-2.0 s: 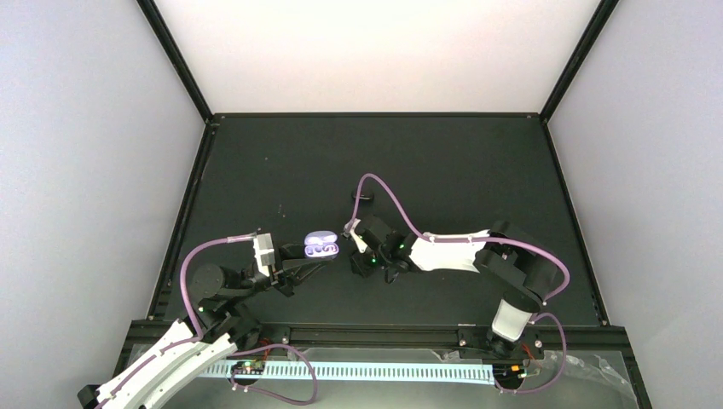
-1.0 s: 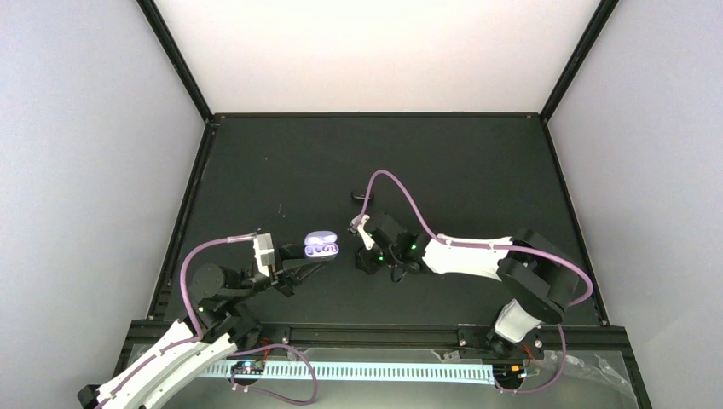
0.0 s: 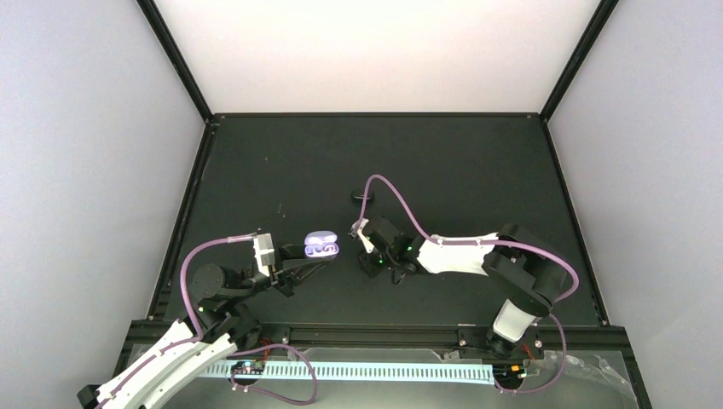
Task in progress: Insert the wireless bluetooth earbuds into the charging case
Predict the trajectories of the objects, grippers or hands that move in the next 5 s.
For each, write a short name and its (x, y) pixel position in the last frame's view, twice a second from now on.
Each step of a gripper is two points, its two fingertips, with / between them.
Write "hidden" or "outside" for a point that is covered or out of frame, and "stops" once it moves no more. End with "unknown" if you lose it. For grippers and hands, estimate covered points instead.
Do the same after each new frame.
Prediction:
right gripper: (360, 266)/(371, 276) (354, 261)/(366, 270) (349, 256)/(361, 263) (353, 260)/(364, 267) (359, 265)/(369, 272) (355, 266)/(366, 273) (351, 267)/(362, 275) (353, 267)/(363, 275) stops

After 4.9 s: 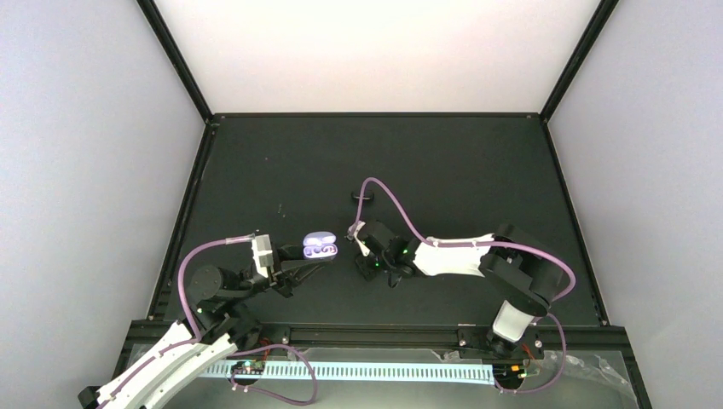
lavender charging case: (320, 245) (320, 245) (330, 238) (341, 231) (340, 232) (331, 238) (328, 241) (328, 242) (330, 243) (333, 242) (337, 242)
purple earbud: hidden hidden (426, 294) (467, 296) (496, 297) (496, 297) (494, 295) (491, 293) (468, 277) (432, 253) (415, 245)
left gripper: (323, 247)/(323, 262) (323, 247)/(323, 262) (333, 239)/(334, 253) (342, 232)/(345, 246) (340, 233)/(343, 247) (332, 239)/(335, 252) (329, 242)/(332, 255) (329, 243)/(331, 257) (331, 244)/(333, 257) (335, 243)/(336, 257) (340, 243)/(341, 257)
right gripper: (357, 267)/(367, 278) (364, 268)/(374, 278) (388, 269)/(396, 275) (411, 271)/(418, 275) (438, 267)/(446, 274) (470, 259)/(478, 272) (481, 260)/(490, 276) (479, 265)/(489, 283) (455, 255)/(467, 273) (419, 235)/(431, 251) (401, 229)/(415, 242)

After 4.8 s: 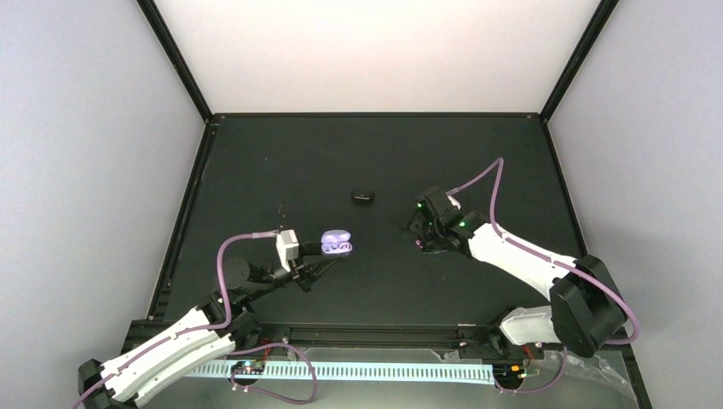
purple earbud: (419, 243) (409, 249) (399, 254) (396, 254) (393, 254) (393, 255) (392, 255) hidden hidden (389, 250) (389, 250)
right gripper: (404, 227)/(418, 242) (396, 233)/(411, 241) (389, 238)/(404, 241) (382, 242)/(395, 245) (376, 245)/(387, 247) (378, 248)/(389, 250) (382, 252)/(394, 254) (374, 255)/(386, 254) (364, 256)/(376, 254) (384, 236)/(395, 236) (389, 242)/(399, 245)

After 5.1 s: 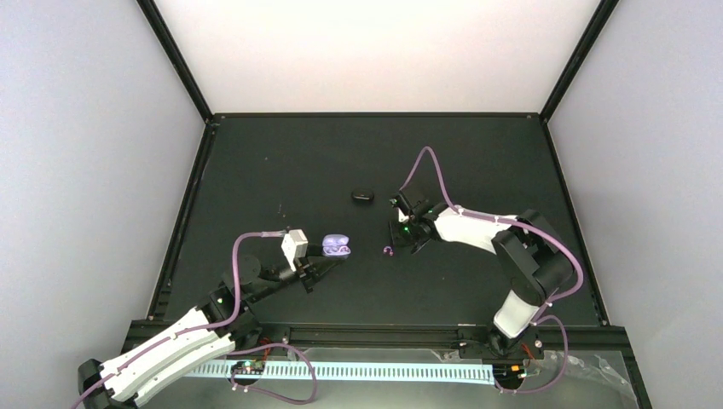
lavender charging case: (336, 245) (334, 245) (333, 245) (332, 245) (333, 242) (339, 229) (359, 200) (375, 184) stops
purple earbud: (389, 250) (389, 250) (389, 251) (390, 252) hidden (416, 198) (412, 182) (390, 177) (376, 176) (370, 178) (368, 180)
left gripper: (338, 246)/(339, 259) (337, 246)/(338, 259) (335, 246)/(336, 259) (334, 246)/(336, 259) (335, 243)/(337, 256) (340, 230)/(343, 243) (360, 203)/(365, 216) (374, 187)/(380, 200) (374, 180)/(380, 192) stops
right gripper: (390, 243)/(399, 246) (385, 246)/(396, 250) (381, 249)/(394, 255) (382, 250)/(394, 257) (393, 238)/(401, 240) (416, 194)/(419, 202) (413, 176)/(416, 184) (391, 171)/(394, 179) (378, 171)/(381, 179) (372, 173)/(374, 181) (371, 174)/(373, 182)

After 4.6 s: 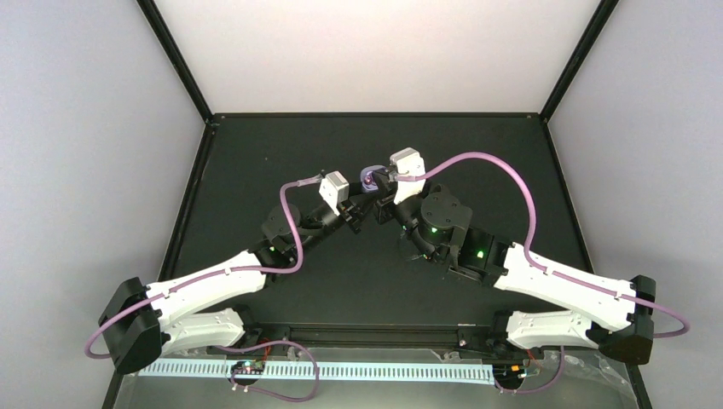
lavender charging case: (375, 179) (374, 179) (373, 179) (373, 179) (372, 177) (375, 198) (378, 219) (381, 238) stops
purple earbud: (369, 179) (368, 180) (367, 181) (367, 182) (366, 183) (368, 202) (370, 222) (372, 240) stops
left gripper: (375, 182)/(380, 194) (374, 182)/(378, 194) (373, 182)/(377, 194) (373, 182)/(377, 194) (372, 181)/(377, 193) (376, 200)/(379, 214) (380, 220)/(380, 236) (384, 238)/(382, 255) (384, 240)/(381, 257) stops
right gripper: (372, 173)/(374, 181) (370, 174)/(373, 182) (369, 175)/(372, 183) (368, 176)/(372, 183) (373, 178)/(376, 185) (377, 196)/(380, 202) (380, 214)/(383, 219) (383, 230)/(386, 235) (381, 232)/(383, 237) stops

